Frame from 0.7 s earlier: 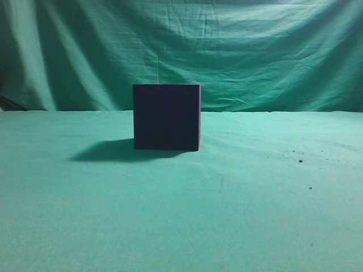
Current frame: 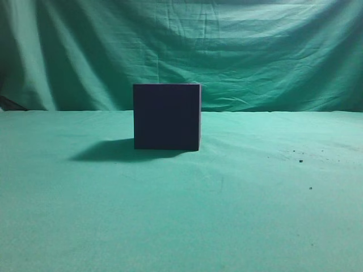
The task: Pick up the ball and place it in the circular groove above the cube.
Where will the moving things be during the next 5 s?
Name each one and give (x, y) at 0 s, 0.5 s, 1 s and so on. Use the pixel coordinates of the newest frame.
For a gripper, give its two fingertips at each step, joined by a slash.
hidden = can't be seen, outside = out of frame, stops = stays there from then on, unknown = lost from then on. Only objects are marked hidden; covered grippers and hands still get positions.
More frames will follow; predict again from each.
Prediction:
white dimpled ball: hidden hidden hidden hidden hidden hidden (344, 55) (205, 25) (175, 63) (171, 82) (170, 84)
robot's right gripper: outside outside outside outside outside outside (348, 73)/outside (179, 17)/(199, 25) (156, 68)/(174, 71) (147, 62)/(177, 67) outside

